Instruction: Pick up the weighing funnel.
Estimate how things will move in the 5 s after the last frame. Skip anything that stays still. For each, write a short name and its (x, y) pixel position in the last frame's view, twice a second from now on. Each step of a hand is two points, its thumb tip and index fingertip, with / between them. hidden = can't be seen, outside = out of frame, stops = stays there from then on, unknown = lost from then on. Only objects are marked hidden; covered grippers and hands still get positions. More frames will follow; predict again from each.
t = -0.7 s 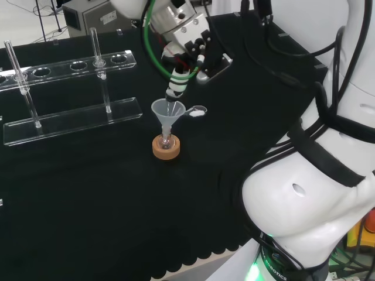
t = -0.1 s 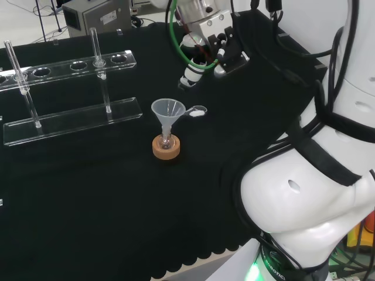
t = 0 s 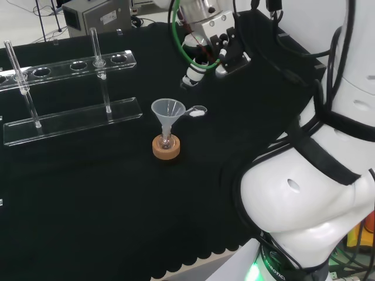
white and black robot hand: (185, 86)/(189, 60) (189, 94)/(192, 68) (194, 101)/(196, 76) (198, 108)/(199, 84) (197, 113)/(197, 90) (195, 115)/(194, 94) (195, 118)/(195, 98) (196, 120)/(196, 100) (197, 121)/(197, 102) stops

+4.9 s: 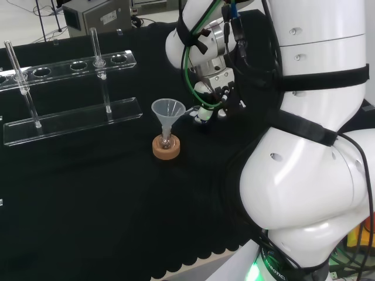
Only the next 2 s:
clear weighing funnel with white powder: (195, 111) (195, 111) (195, 111) (196, 107) (197, 100)
white and black robot hand: (197, 124)/(198, 105) (197, 122)/(198, 105) (197, 121)/(198, 106) (199, 117)/(200, 103) (203, 108)/(203, 94)

